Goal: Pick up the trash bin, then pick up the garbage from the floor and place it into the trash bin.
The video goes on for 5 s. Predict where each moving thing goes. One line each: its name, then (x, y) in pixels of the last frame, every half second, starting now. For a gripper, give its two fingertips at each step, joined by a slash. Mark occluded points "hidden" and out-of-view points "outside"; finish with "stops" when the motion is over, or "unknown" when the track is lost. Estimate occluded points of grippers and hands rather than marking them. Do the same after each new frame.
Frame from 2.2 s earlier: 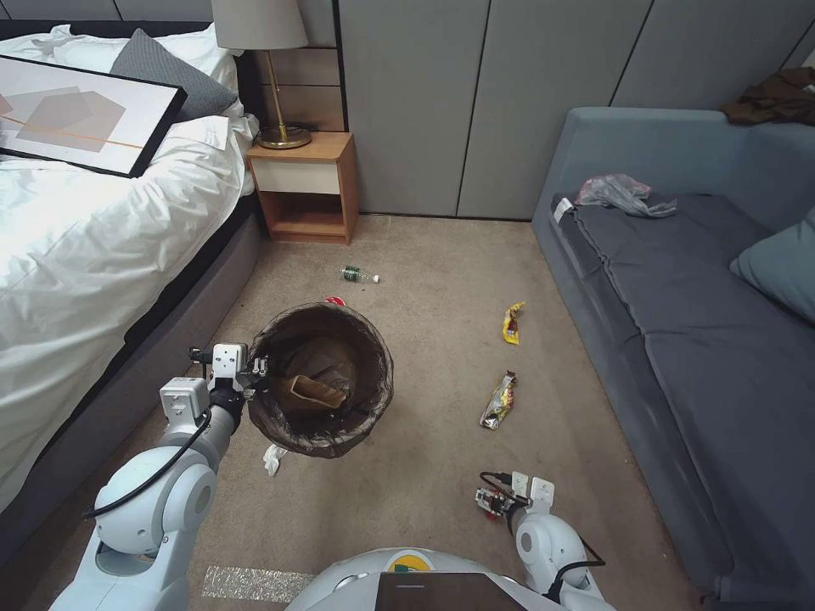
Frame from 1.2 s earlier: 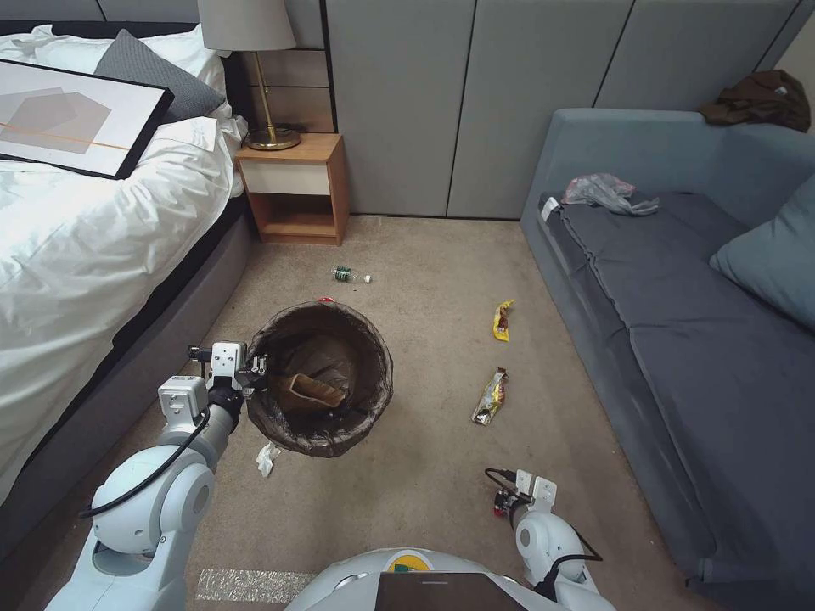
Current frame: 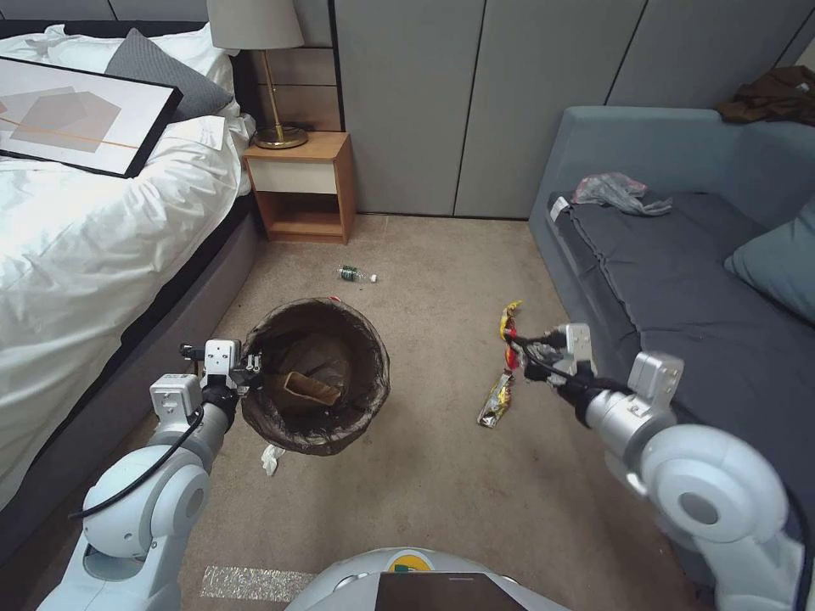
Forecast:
trash bin with black liner: (316, 376) (333, 384) (337, 383) (334, 381) (332, 380) (331, 379) (331, 378) (332, 382) stops
small red wrapper: (511, 351) (438, 310) (360, 336) (317, 387) (325, 405) (331, 416) (331, 415) (332, 420) stops
silver and yellow foil wrapper: (497, 398) (497, 398) (497, 398) (497, 398) (497, 398) (497, 398) (497, 398) (497, 398) (497, 398) (504, 429) (512, 460)
yellow snack wrapper: (511, 322) (511, 322) hidden (511, 322) (511, 322) (511, 322) (511, 322) (511, 322) (511, 322) (516, 341) (524, 361)
robot's left gripper: (261, 338)/(261, 338) (282, 343)/(282, 343) (289, 341)/(289, 341) (283, 339)/(283, 339) (282, 339)/(282, 339) (280, 338)/(280, 338) (279, 337)/(279, 337) (282, 343)/(282, 343) stops
robot's right gripper: (509, 338)/(509, 338) (432, 285)/(432, 285) (338, 324)/(337, 324) (306, 376)/(306, 376) (333, 350)/(310, 366) (353, 305)/(310, 328) (577, 226)/(525, 227) (647, 333)/(582, 325) (618, 336)/(559, 329) (609, 336)/(551, 329) (609, 336)/(551, 329)

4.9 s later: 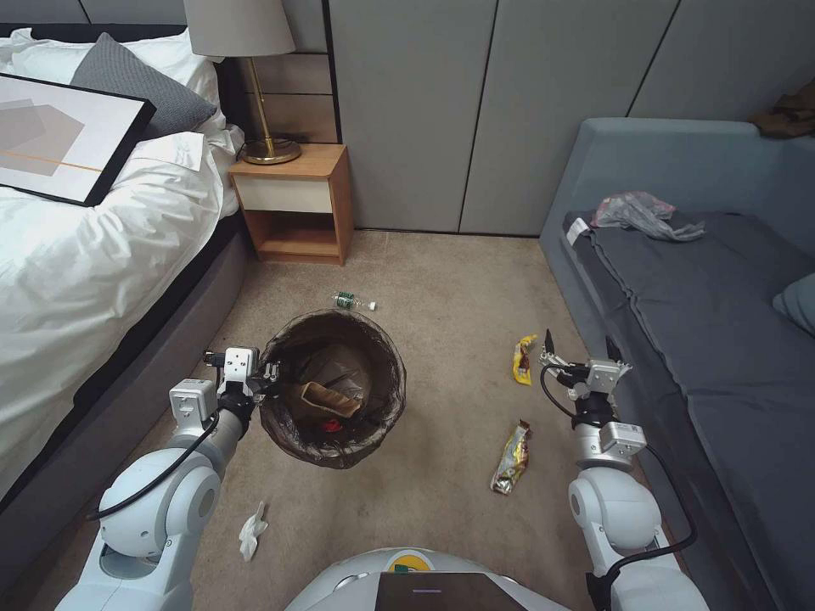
silver and yellow foil wrapper: (512, 458) (513, 467) (513, 467) (513, 467) (513, 467) (512, 467) (514, 455) (518, 436) (513, 359) (462, 319) (372, 337)
robot's right gripper: (608, 336)/(550, 329) (545, 375)/(498, 370) (523, 420)/(482, 409) (539, 454)/(497, 442) (537, 467)/(495, 454) (529, 476)/(498, 466) (522, 472)/(512, 469) (519, 436)/(519, 436) (524, 350)/(524, 350) (462, 304)/(462, 304) (388, 325)/(388, 325)

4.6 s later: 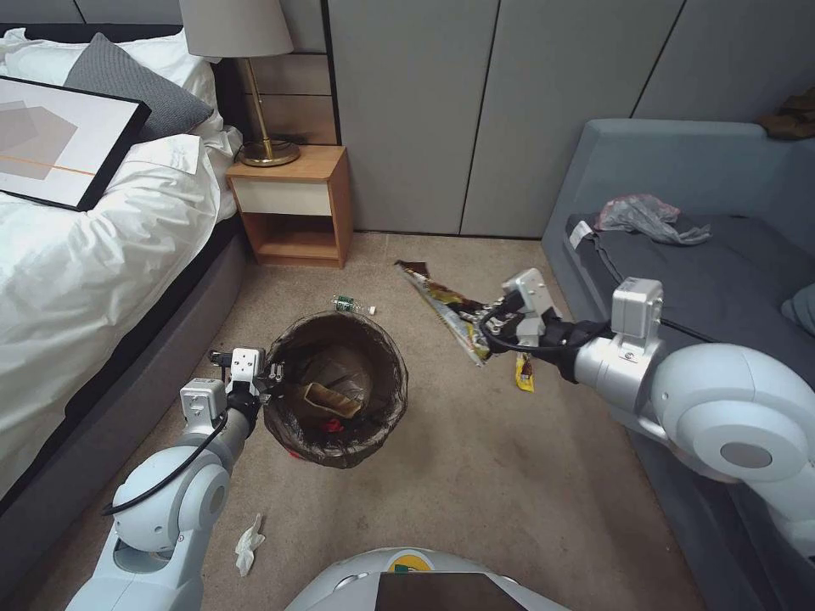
silver and yellow foil wrapper: (450, 313) (353, 343) (326, 367) (328, 372) (330, 374) (331, 376) stops
yellow snack wrapper: (526, 365) hidden (526, 365) (526, 365) (526, 365) (526, 365) (526, 365) (529, 373) (534, 385) (543, 409) (554, 440)
robot's right gripper: (449, 305)/(448, 305) (370, 330)/(370, 330) (326, 355)/(326, 356) (344, 351)/(327, 366) (385, 315)/(345, 335) (647, 260)/(583, 256) (702, 336)/(627, 321) (694, 329)/(619, 317) (688, 324)/(614, 313) (680, 319)/(608, 308) (676, 319)/(605, 308)

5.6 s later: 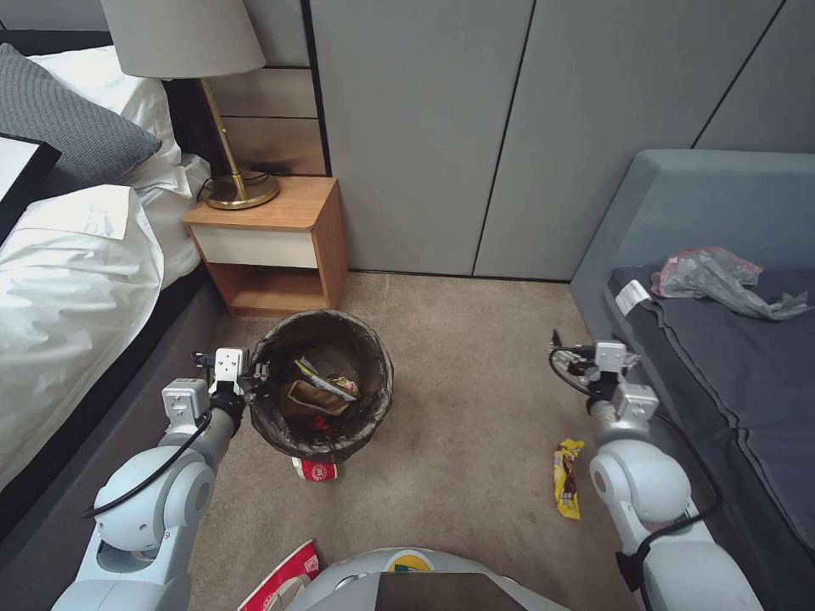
yellow snack wrapper: (567, 479) (565, 476) (565, 476) (565, 476) (565, 476) (565, 476) (574, 476) (585, 476) (582, 475) (581, 468) (579, 384)
robot's right gripper: (607, 337)/(552, 332) (552, 389)/(509, 386) (564, 422)/(521, 417) (575, 434)/(531, 429) (576, 457)/(531, 449) (586, 492)/(542, 480) (597, 497)/(551, 484) (617, 499)/(576, 488) (604, 494)/(590, 491) (597, 481)/(597, 481) (598, 385)/(598, 385)

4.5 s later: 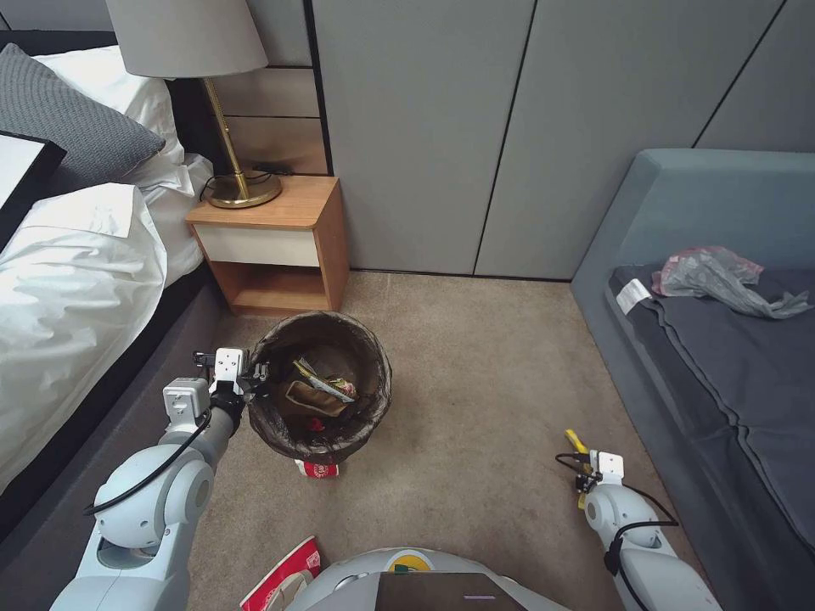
yellow snack wrapper: (581, 468) (579, 384) (499, 284) (376, 269) (346, 320) (332, 356) (341, 366) (346, 369) (347, 370) (351, 372) (354, 377)
robot's right gripper: (597, 481)/(597, 481) (598, 385)/(598, 385) (513, 275)/(513, 275) (358, 283)/(358, 283) (334, 338)/(334, 339) (341, 342)/(334, 348) (350, 328)/(322, 351) (353, 302)/(312, 332) (436, 193)/(387, 211) (661, 166)/(591, 168) (706, 324)/(633, 310)

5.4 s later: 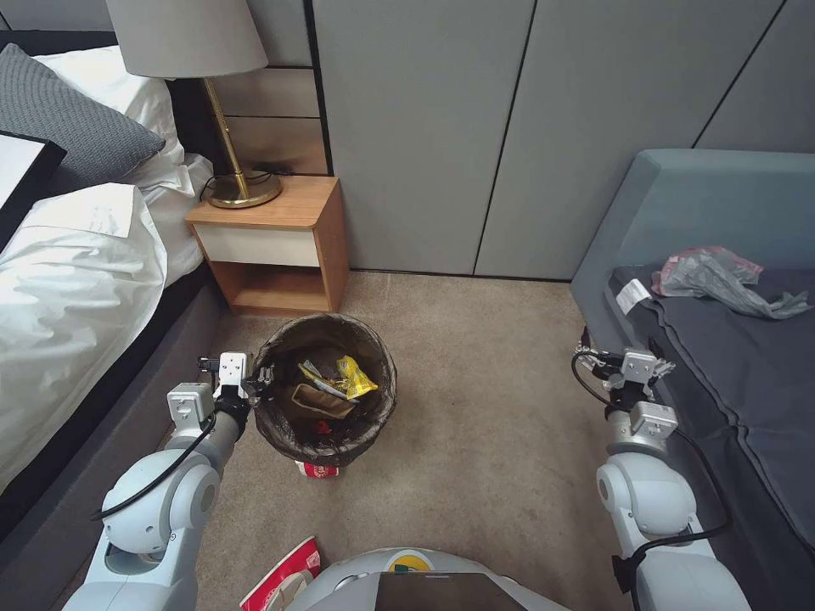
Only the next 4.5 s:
robot's right gripper: (659, 339)/(594, 328) (651, 339)/(588, 329) (647, 341)/(585, 330) (644, 341)/(582, 330) (641, 338)/(580, 328) (638, 336)/(577, 327) (636, 336)/(575, 327) stops

